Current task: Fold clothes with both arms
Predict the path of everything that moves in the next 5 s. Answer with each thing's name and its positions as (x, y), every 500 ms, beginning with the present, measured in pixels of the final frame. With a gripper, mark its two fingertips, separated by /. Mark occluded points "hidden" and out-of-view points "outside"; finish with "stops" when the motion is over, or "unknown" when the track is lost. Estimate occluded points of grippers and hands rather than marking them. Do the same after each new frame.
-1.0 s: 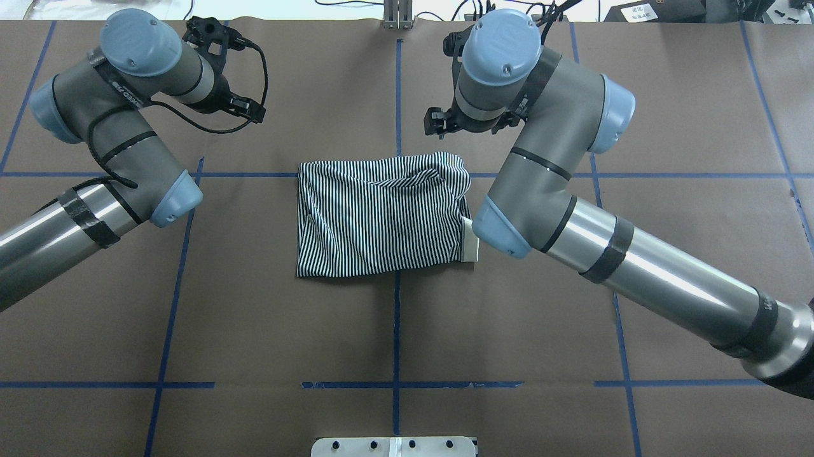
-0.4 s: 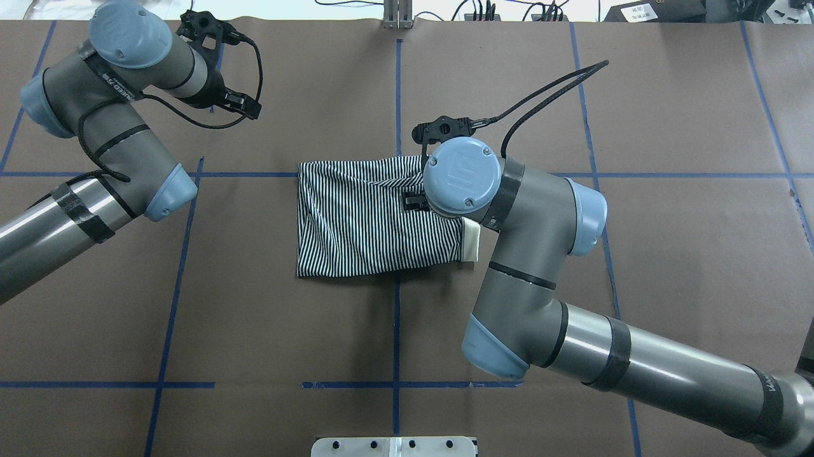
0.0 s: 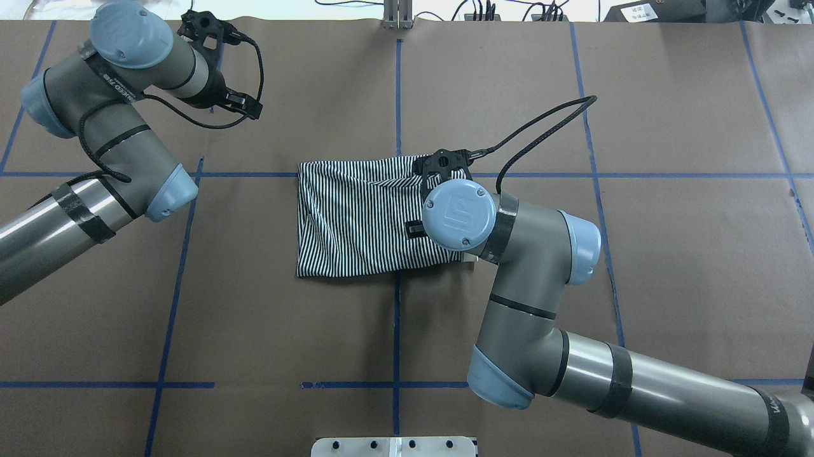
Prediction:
robot's left gripper: (212, 99)/(254, 115) (213, 99)/(255, 114) (214, 98)/(256, 113) (215, 95)/(257, 110) (146, 81)/(191, 102) outside outside outside outside outside outside
robot's right gripper: (425, 229)/(473, 221) (427, 247)/(473, 239) (423, 237)/(468, 230) (442, 212)/(491, 204) (549, 132)/(601, 118) (764, 104)/(812, 84) outside outside outside outside outside

